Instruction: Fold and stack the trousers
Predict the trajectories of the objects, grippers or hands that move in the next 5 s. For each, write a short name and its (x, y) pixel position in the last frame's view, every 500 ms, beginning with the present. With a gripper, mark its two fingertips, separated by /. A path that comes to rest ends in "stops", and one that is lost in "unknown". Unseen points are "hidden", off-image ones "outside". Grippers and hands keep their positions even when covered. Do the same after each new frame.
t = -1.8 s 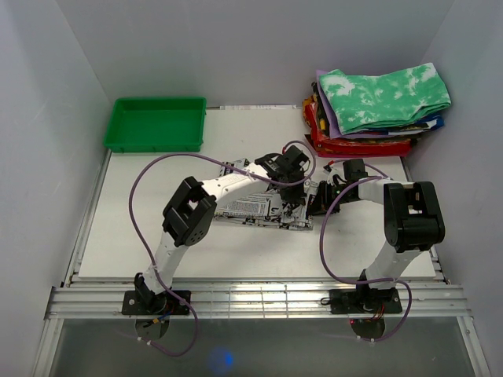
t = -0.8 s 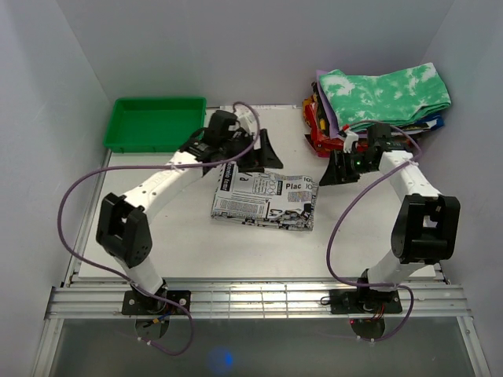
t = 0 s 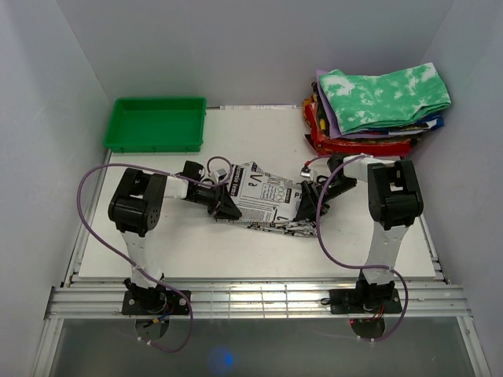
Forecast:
robot's left gripper: (238, 218)/(241, 215) (242, 179)/(245, 177) (242, 179)/(247, 175) (244, 173)/(251, 174) (248, 185)/(256, 190) (281, 196)/(284, 218) (310, 227)/(309, 247) (311, 226)/(311, 233) (304, 222)/(305, 242) (305, 219)/(306, 239) (302, 220)/(303, 226)
robot's right gripper: (296, 220)/(303, 222) (301, 187)/(310, 182) (298, 186)/(307, 183) (303, 220)/(309, 217) (304, 230)/(308, 229) (321, 180)/(340, 170) (331, 216)/(352, 221) (329, 218)/(349, 226) (325, 216)/(344, 224) (324, 217)/(342, 226) (322, 214)/(339, 222)

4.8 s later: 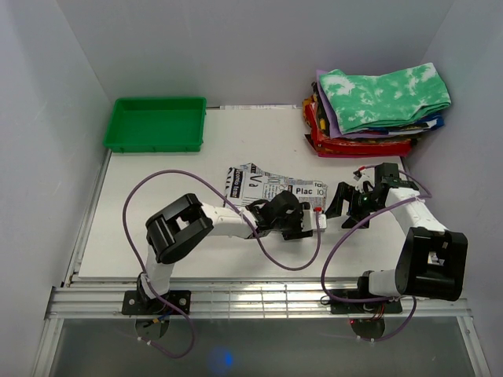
robot's left gripper: (302, 217)/(304, 233) (299, 217)/(300, 223) (298, 211)/(300, 216) (298, 213)/(300, 218) (298, 213)/(300, 218) (299, 212)/(300, 217) (299, 212)/(300, 217) (298, 212)/(300, 219) (228, 179)/(242, 182) (212, 223)/(225, 214) (224, 220)/(236, 211)
robot's right gripper: (323, 217)/(341, 226) (319, 211)/(334, 221) (311, 206)/(325, 217) (310, 199)/(323, 212) (308, 203)/(318, 220) (307, 199)/(314, 218) (307, 199)/(315, 217) (311, 212)/(312, 214) (315, 212)/(316, 214) (317, 216)/(319, 218) (317, 217)/(319, 219)

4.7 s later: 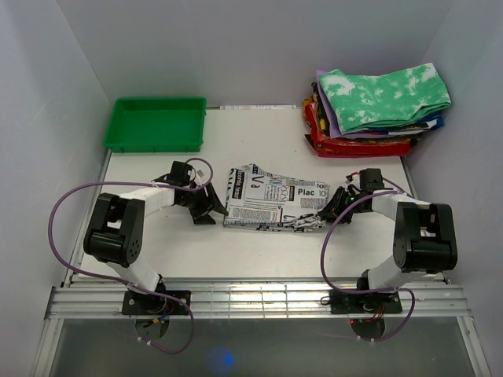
newspaper-print trousers: (275, 201) (275, 201) (280, 195) (291, 158) (328, 89) (358, 74) (379, 74) (392, 85) (403, 89) (407, 92) (408, 92)
robot's left gripper: (215, 222)/(228, 213) (226, 220)/(236, 211) (237, 213)/(237, 213) (250, 174)/(250, 174) (289, 110)/(289, 110) (328, 95)/(328, 95) (346, 106)/(346, 106) (337, 107)/(342, 111) (301, 110)/(314, 118) (279, 99)/(293, 108) (243, 119)/(258, 124)
robot's right gripper: (317, 217)/(319, 219) (318, 217)/(319, 219) (320, 208)/(323, 209) (331, 165)/(334, 165) (372, 94)/(376, 94) (430, 58)/(435, 58) (445, 63)/(449, 62) (448, 80)/(451, 79) (450, 80)/(479, 73) (386, 46)/(413, 36) (343, 105)/(362, 95)

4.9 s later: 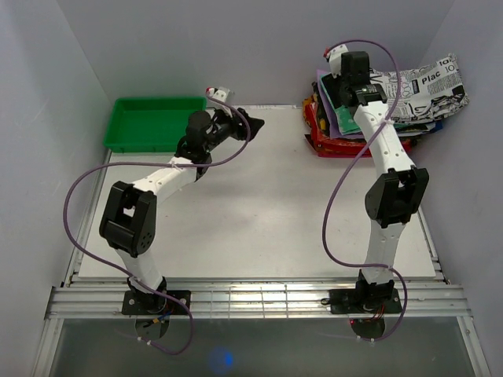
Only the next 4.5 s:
newspaper-print trousers: (408, 92) (409, 92) (409, 92) (408, 92) (398, 92) (388, 92) stops
robot's left gripper: (249, 115)/(264, 121) (239, 121)/(255, 126) (234, 122)/(249, 126) (231, 124)/(246, 128) (231, 124)/(246, 128) (229, 127)/(247, 130) (199, 135)/(217, 133) (182, 148)/(201, 146) (172, 162)/(191, 158) (161, 170)/(182, 168)
robot's right gripper: (341, 97)/(361, 88) (350, 98)/(368, 88) (349, 102)/(367, 92) (364, 88)/(366, 87) (350, 83)/(351, 82) (327, 89)/(348, 73) (350, 75)/(381, 59) (432, 108)/(442, 107) (413, 113)/(445, 109) (356, 194)/(379, 185)

